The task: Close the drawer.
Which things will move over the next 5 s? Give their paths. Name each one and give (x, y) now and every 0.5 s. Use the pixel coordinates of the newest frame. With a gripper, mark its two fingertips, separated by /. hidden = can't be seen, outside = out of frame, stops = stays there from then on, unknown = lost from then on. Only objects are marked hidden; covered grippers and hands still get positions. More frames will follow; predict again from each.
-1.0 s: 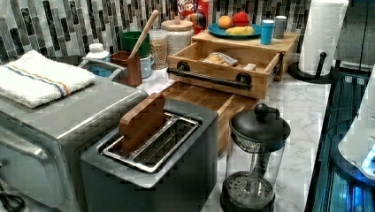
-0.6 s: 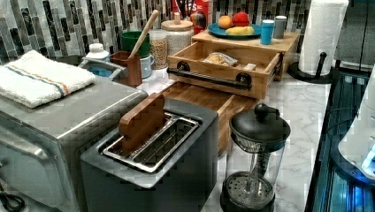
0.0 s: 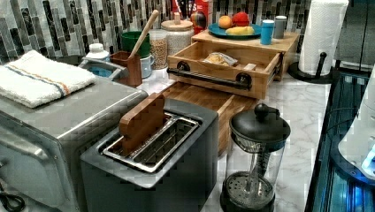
wooden drawer with black handle: (223, 69) (223, 69) (223, 69) (223, 69) (223, 69) (223, 69) (223, 69) (224, 68) (227, 66) (233, 60) (239, 55)
black robot gripper: (184, 18)/(189, 18) (182, 32)/(201, 29) (186, 43)/(194, 41) (188, 55)/(191, 54) (193, 76)/(195, 74) (201, 89)/(202, 87) (209, 97)/(210, 94) (210, 90)/(211, 88) (209, 86)/(211, 84) (212, 81)/(213, 78) (220, 71)/(221, 69)

